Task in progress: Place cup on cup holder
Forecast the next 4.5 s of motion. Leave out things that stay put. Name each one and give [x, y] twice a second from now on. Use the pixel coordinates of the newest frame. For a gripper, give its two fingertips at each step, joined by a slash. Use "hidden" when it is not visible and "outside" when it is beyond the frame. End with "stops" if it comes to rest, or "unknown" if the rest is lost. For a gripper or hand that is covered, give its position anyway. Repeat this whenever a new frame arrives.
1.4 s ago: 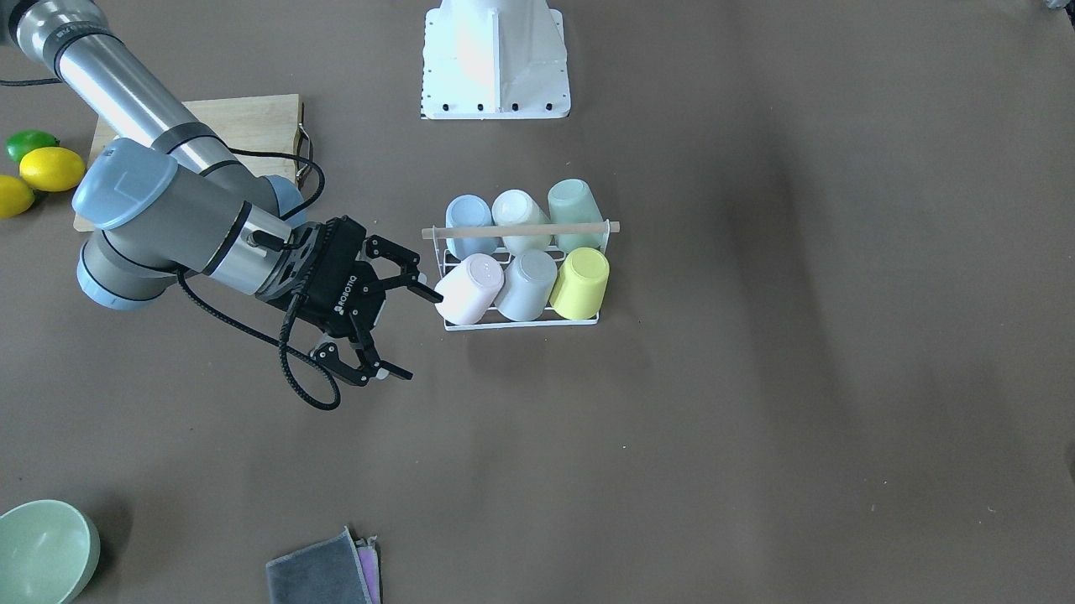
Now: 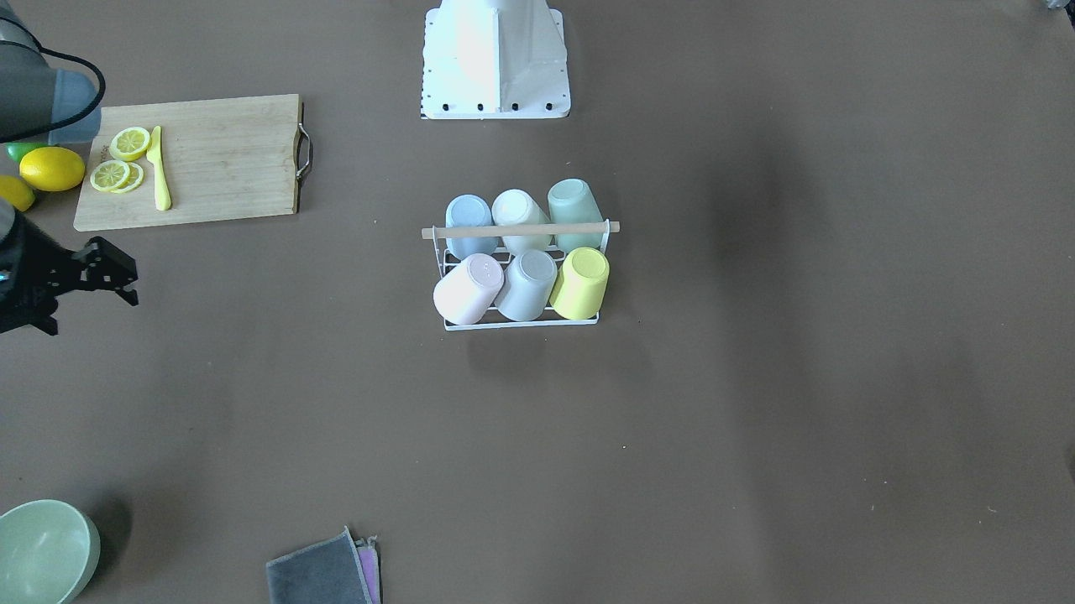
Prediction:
robot's right gripper: [131, 301]/[57, 328] outside outside outside outside outside outside outside outside outside

